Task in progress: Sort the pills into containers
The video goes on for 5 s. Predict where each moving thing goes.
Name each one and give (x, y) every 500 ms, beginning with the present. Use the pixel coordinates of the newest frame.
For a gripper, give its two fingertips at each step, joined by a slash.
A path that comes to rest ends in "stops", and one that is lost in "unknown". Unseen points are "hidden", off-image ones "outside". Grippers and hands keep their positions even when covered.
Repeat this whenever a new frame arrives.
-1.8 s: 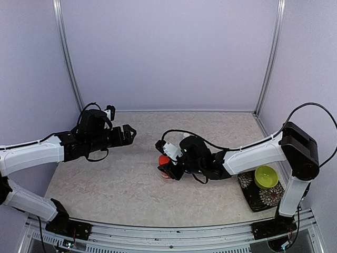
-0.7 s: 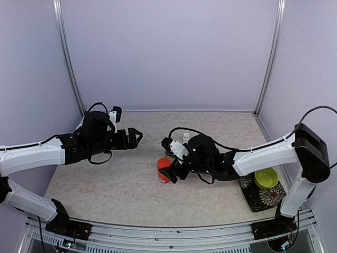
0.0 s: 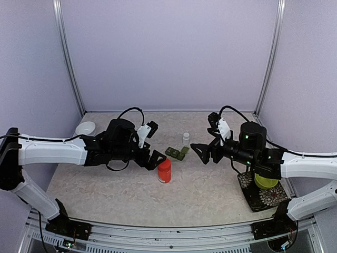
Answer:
orange pill bottle: (164, 171) (164, 171) (164, 171) (164, 171) (164, 171) (170, 167) (177, 162) (183, 157) stops
orange bottle cap: (164, 163) (164, 163) (164, 163) (164, 163) (164, 163) (167, 158) (171, 152) (174, 147) stops
robot's left gripper: (150, 147)/(165, 158) (159, 152)/(172, 164) (159, 155)/(171, 165) (159, 157)/(172, 168) (158, 157)/(170, 168) (160, 158)/(168, 165) (165, 143)/(172, 150) (174, 142)/(178, 151) (176, 140)/(180, 149) (173, 140)/(177, 149) (173, 141)/(177, 150)
robot's right gripper: (191, 146)/(208, 131) (193, 149)/(209, 134) (192, 150)/(208, 135) (192, 151)/(208, 137) (191, 153)/(207, 139) (190, 157)/(205, 142) (187, 173)/(192, 152) (184, 172)/(182, 150) (182, 172)/(177, 156) (182, 166)/(177, 153) (181, 165)/(177, 155)

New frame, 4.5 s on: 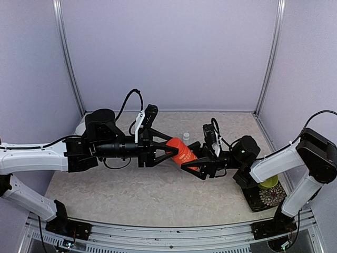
orange pill bottle: (183, 154) (184, 155) (186, 145) (181, 149) (179, 150) (180, 148) (182, 141) (183, 142) (180, 149) (179, 152) (180, 149)
orange bottle cap: (173, 145) (173, 146) (175, 135) (169, 140) (168, 140) (168, 137) (171, 131) (172, 132) (169, 139) (167, 142) (168, 139)
robot's left gripper: (173, 140)/(177, 150) (173, 141)/(177, 150) (173, 134)/(181, 136) (163, 123)/(176, 126) (174, 127)/(183, 132) (176, 126)/(184, 134) (173, 128)/(182, 136) (168, 125)/(177, 134) (168, 126)/(178, 134) (175, 130)/(184, 139) (172, 130)/(181, 139)
robot's right gripper: (182, 166)/(177, 153) (181, 165)/(178, 155) (180, 153)/(183, 141) (179, 155)/(183, 143) (172, 159)/(175, 147) (171, 155)/(176, 144) (175, 148)/(181, 138) (185, 141)/(192, 131) (173, 162)/(176, 150) (171, 159)/(175, 147) (174, 153)/(179, 142)

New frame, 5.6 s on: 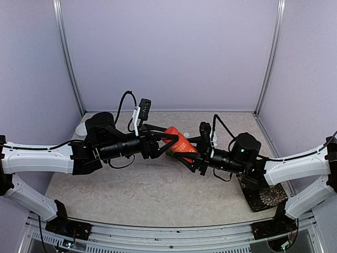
orange pill bottle: (182, 145) (181, 146) (190, 147) (197, 148) (203, 146) (204, 146) (204, 146) (203, 148) (198, 150) (193, 150) (191, 155)
orange bottle cap: (170, 134) (169, 135) (158, 124) (149, 135) hidden hidden hidden hidden (137, 161) stops
robot's left gripper: (170, 132)/(178, 138) (169, 132)/(175, 136) (158, 123)/(165, 123) (145, 135)/(155, 134) (134, 156)/(145, 156) (132, 158)/(143, 158) (131, 159)/(145, 159) (127, 153)/(147, 153) (127, 144)/(147, 142) (127, 146)/(147, 144) (127, 147)/(147, 146)
robot's right gripper: (175, 153)/(180, 142) (175, 153)/(180, 142) (184, 154)/(190, 143) (190, 154)/(197, 143) (196, 152)/(202, 141) (197, 152)/(203, 141) (197, 151)/(204, 141) (198, 154)/(204, 144) (193, 154)/(199, 146) (190, 155)/(195, 148) (188, 161)/(194, 155)

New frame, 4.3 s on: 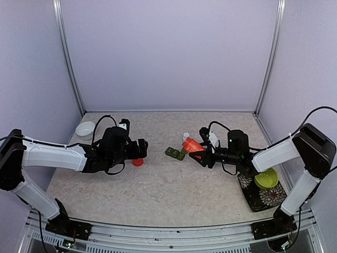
orange pill bottle: (194, 148) (191, 154) (190, 156) (190, 157) (191, 157) (191, 155) stops
robot's left gripper: (127, 145)/(147, 144) (127, 147)/(147, 145) (127, 148)/(147, 147) (127, 148)/(147, 147) (127, 148)/(147, 147) (128, 150)/(148, 149) stops
robot's right gripper: (191, 154)/(196, 146) (189, 161)/(194, 154) (188, 162)/(193, 155) (189, 163)/(195, 157) (189, 163)/(195, 157) (189, 161)/(195, 155) stops

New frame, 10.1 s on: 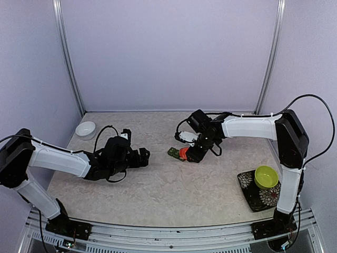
orange pill bottle: (190, 154) (190, 153) (191, 153) (192, 152) (194, 150) (204, 142) (211, 137) (215, 137) (219, 137) (216, 138) (213, 139)
robot's left gripper: (130, 155)/(149, 153) (130, 155)/(149, 154) (130, 156)/(150, 154) (131, 156)/(150, 154) (130, 157)/(149, 155) (128, 155)/(148, 154) (126, 154)/(146, 152) (127, 157)/(146, 156) (130, 157)/(145, 157) (134, 159)/(144, 160) (140, 150)/(151, 150)
robot's right gripper: (189, 160)/(195, 152) (189, 160)/(195, 152) (190, 160)/(196, 152) (190, 158)/(197, 150) (191, 157)/(197, 149) (196, 148)/(202, 137) (206, 143)/(208, 132) (210, 145)/(211, 131) (213, 144)/(215, 130) (211, 145)/(213, 131) (205, 149)/(207, 135)

